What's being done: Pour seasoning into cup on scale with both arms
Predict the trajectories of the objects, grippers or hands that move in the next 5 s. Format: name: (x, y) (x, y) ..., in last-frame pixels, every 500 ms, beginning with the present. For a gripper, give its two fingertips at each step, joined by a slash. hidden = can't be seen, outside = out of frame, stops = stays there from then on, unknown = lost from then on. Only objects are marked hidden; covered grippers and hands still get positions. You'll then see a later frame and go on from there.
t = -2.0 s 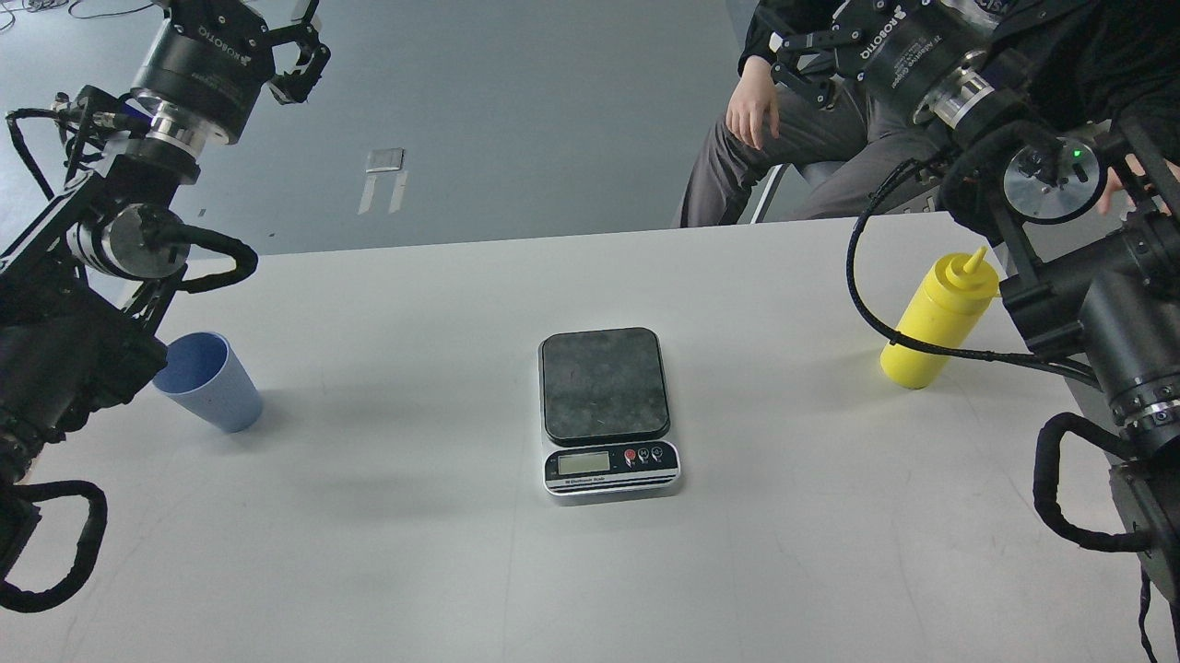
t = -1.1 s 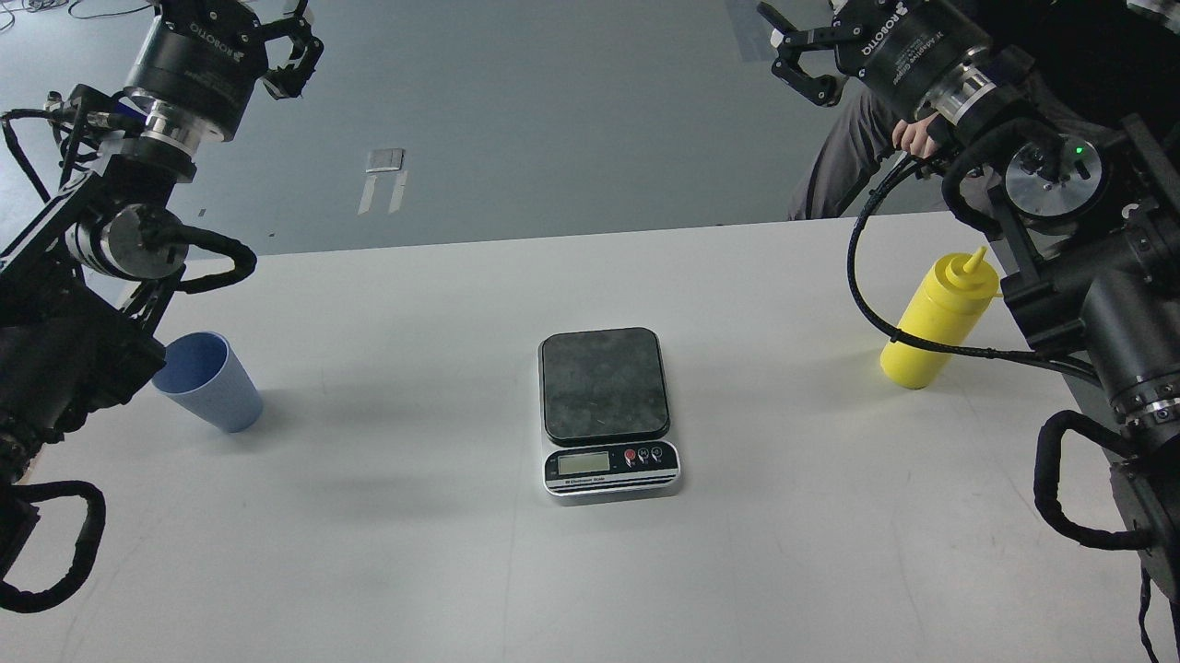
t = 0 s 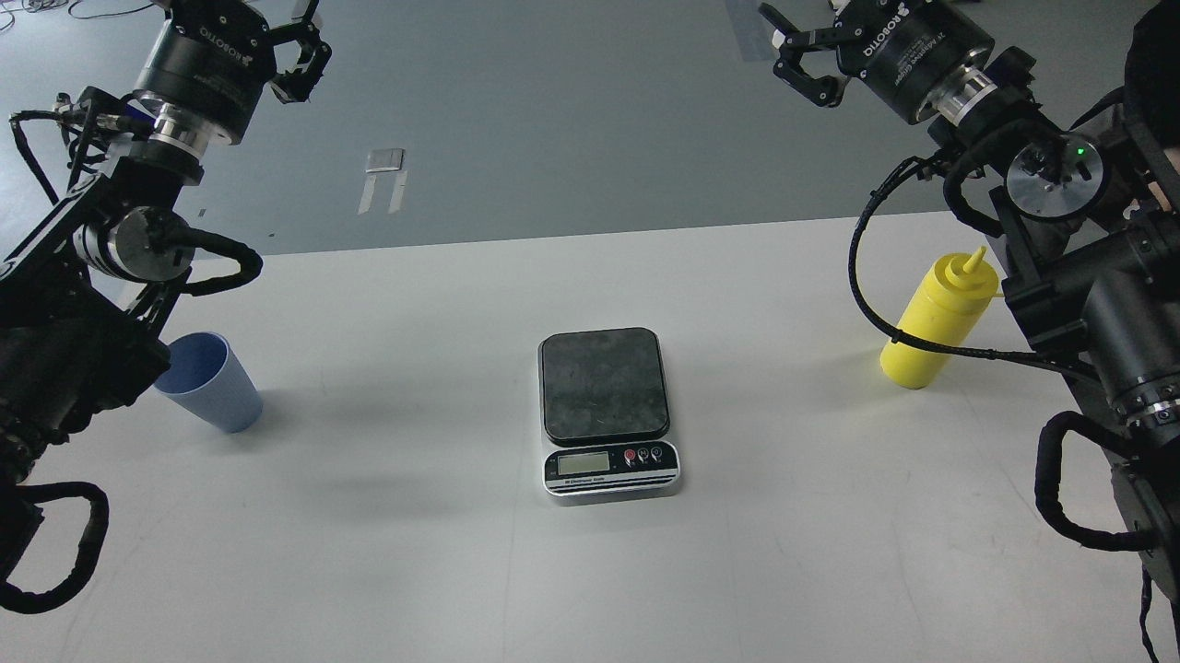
robot's left gripper: outside outside outside outside outside/(363, 1) (320, 111)/(277, 115) (212, 259)/(148, 237) (165, 313)/(100, 296) (186, 335)/(128, 324) (189, 350)/(142, 344) (172, 352)/(172, 352)

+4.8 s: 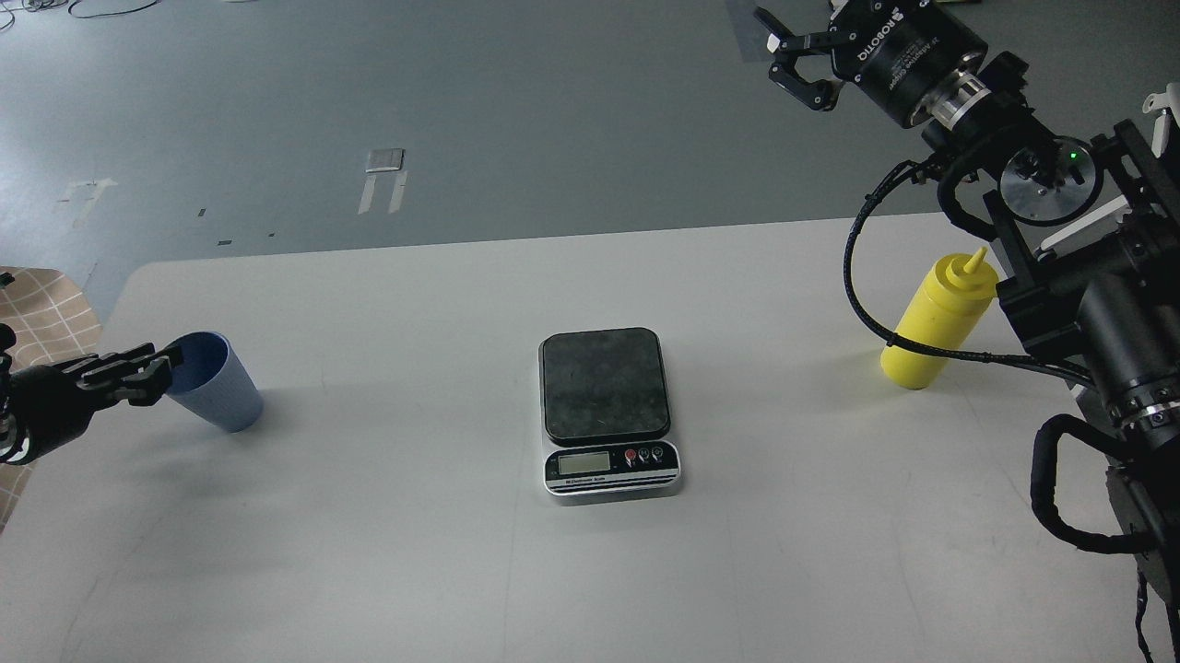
blue ribbed cup: (210, 381) (225, 315) (289, 214) (452, 216) (569, 284) (595, 332) (602, 335) (604, 327) (602, 331) stops
robot's left gripper: (171, 353)/(164, 353) (178, 351)/(178, 351) (243, 155)/(243, 155) (445, 159)/(445, 159) (554, 249)/(554, 249) (583, 295)/(583, 295) (589, 293)/(589, 293) (590, 287)/(590, 287) (587, 288)/(587, 288) (591, 290)/(581, 282) (606, 289)/(566, 262)

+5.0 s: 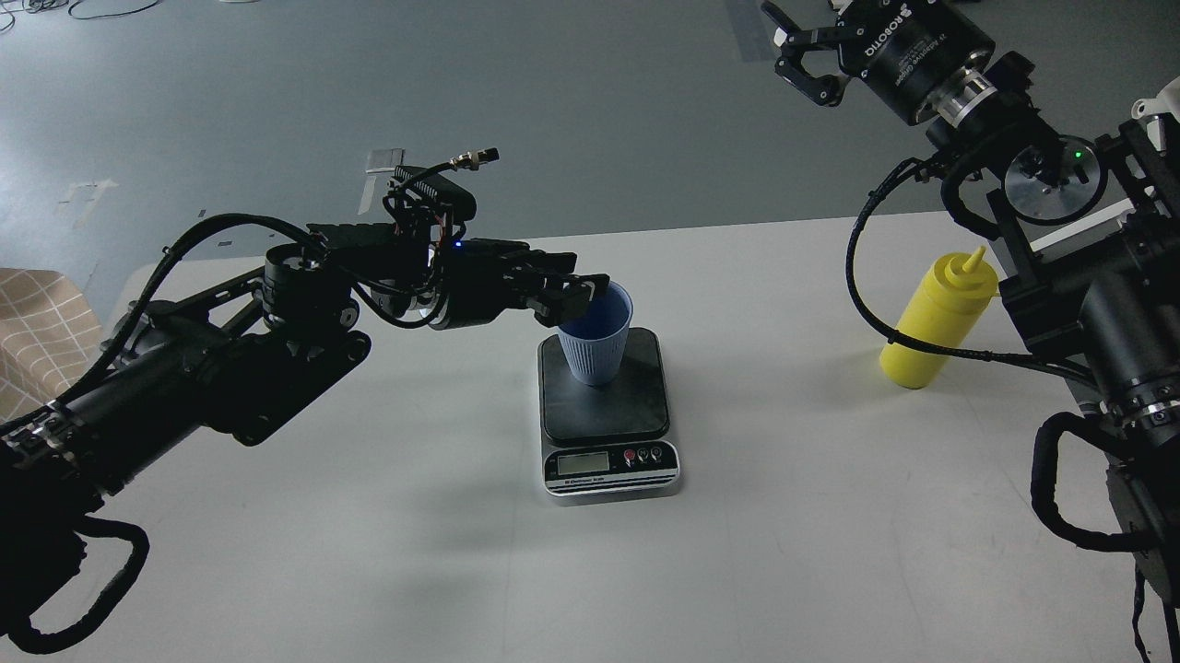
robot's left gripper: (607, 289)/(566, 262) (606, 252)/(555, 236) outside/(412, 46) outside/(321, 53) (244, 10)/(321, 82) (239, 9)/(316, 81) (238, 10)/(315, 82) (237, 10)/(314, 82) (237, 8)/(314, 81) (240, 3)/(316, 76) outside/(316, 72)
robot's right gripper: outside outside outside outside/(768, 1) outside outside/(1011, 8) outside/(1125, 173) outside/(1104, 328) (1099, 357)/(1002, 379) (1038, 341)/(951, 358) (1020, 327)/(936, 344)

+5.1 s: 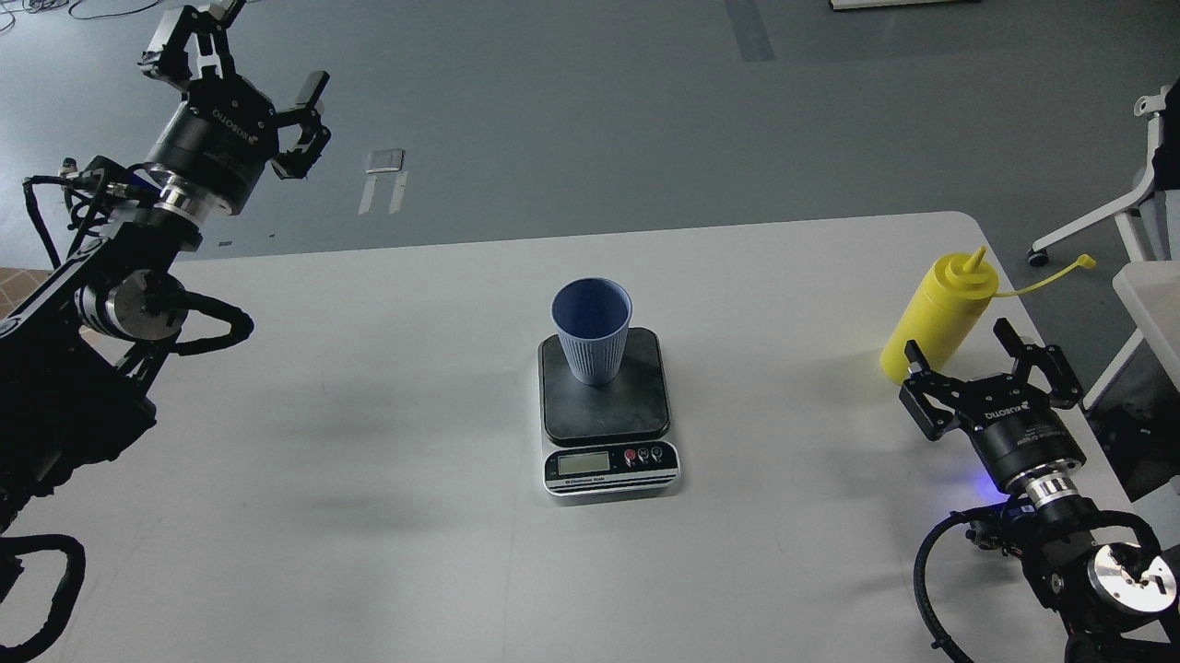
yellow squeeze bottle: (938, 320) (938, 320) (938, 316) (945, 231) (858, 177) (756, 131) (662, 114) (624, 143) (592, 170) (592, 178) (584, 179)
robot's left gripper: outside/(316, 71) outside/(319, 72) outside/(320, 72) outside/(321, 62) outside/(319, 56) outside/(316, 57) outside/(316, 56) outside/(310, 53) stops
robot's right gripper: (1001, 325)/(919, 342) (982, 311)/(905, 325) (952, 311)/(911, 318) (953, 266)/(910, 278) (895, 72)/(867, 120) (714, 58)/(740, 91) (627, 108)/(668, 116) (567, 150)/(610, 147) (567, 172)/(605, 164) (583, 170)/(583, 170) (578, 176)/(578, 176)

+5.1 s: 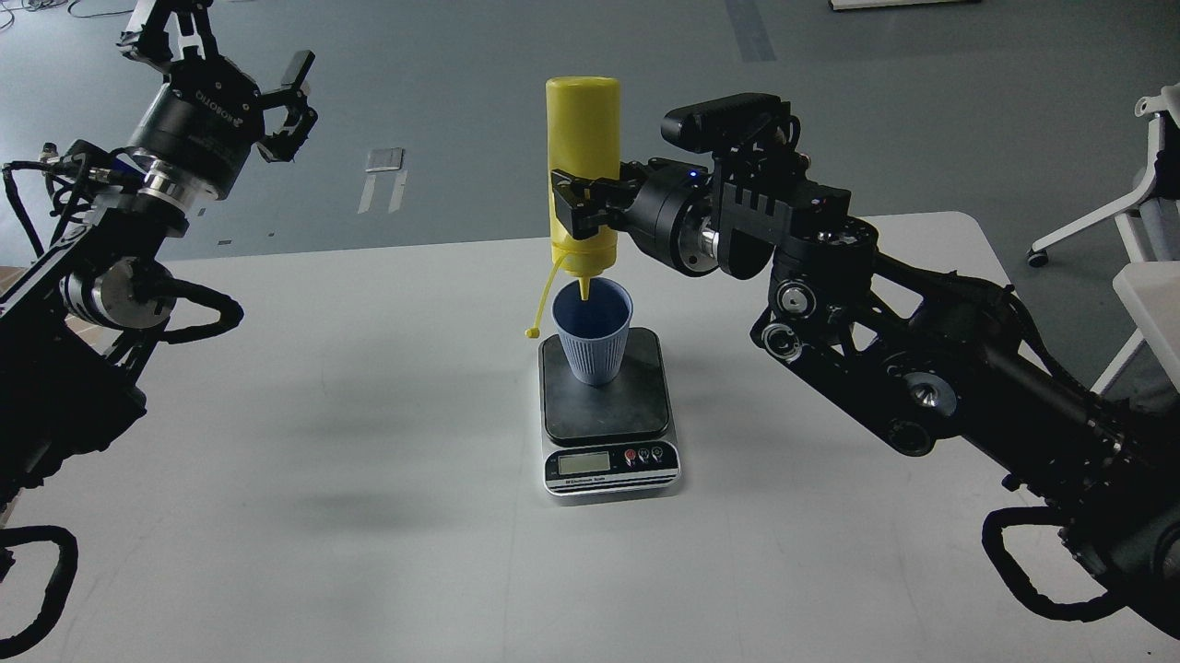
yellow squeeze bottle: (583, 179) (656, 67) (834, 31) (936, 121) (916, 257) (911, 292) (911, 306) (913, 318) (914, 331) (917, 341) (918, 343)
robot's right gripper: (574, 173)/(574, 173) (648, 55)/(648, 55) outside (928, 140)/(926, 141) (913, 263)/(899, 266) (915, 289)/(890, 295) (923, 302)/(882, 311) (939, 314)/(868, 329) (944, 318)/(868, 335) (962, 341)/(883, 358) (994, 373)/(909, 392)

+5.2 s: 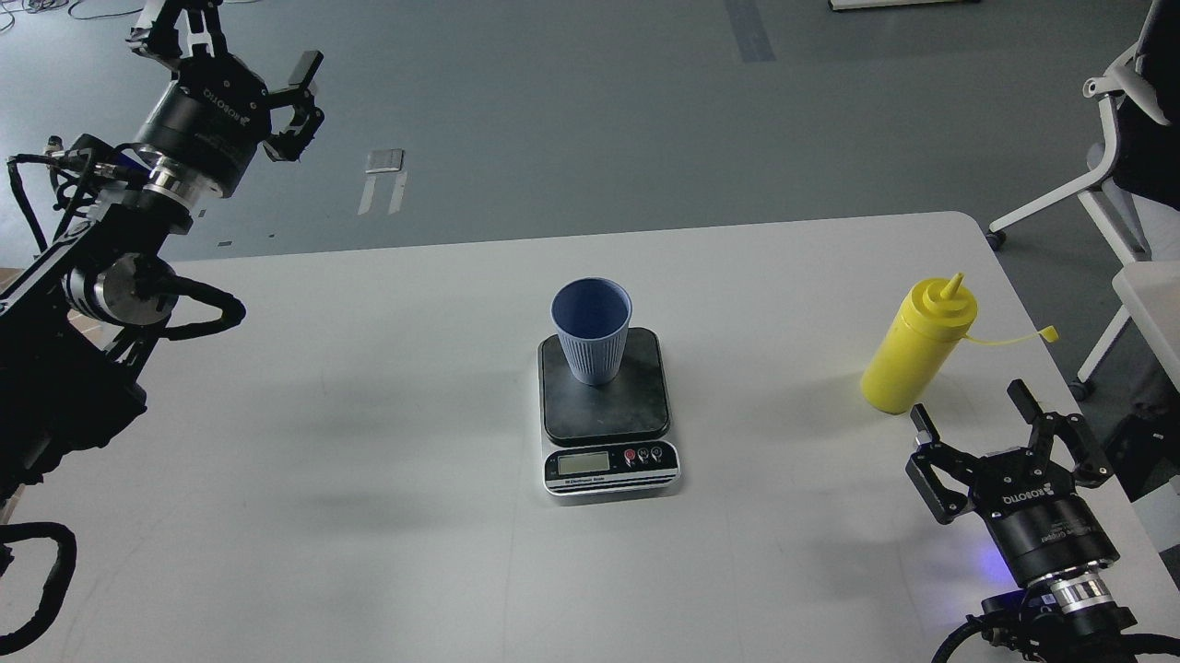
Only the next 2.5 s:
robot's left gripper: outside/(310, 50) outside/(309, 52) outside/(306, 52) outside/(302, 47) outside/(310, 22) outside/(325, 20)
robot's right gripper: (1012, 385)/(922, 405) (1067, 389)/(967, 409) (1134, 311)/(1013, 342) outside/(1059, 155) outside outside/(759, 40)

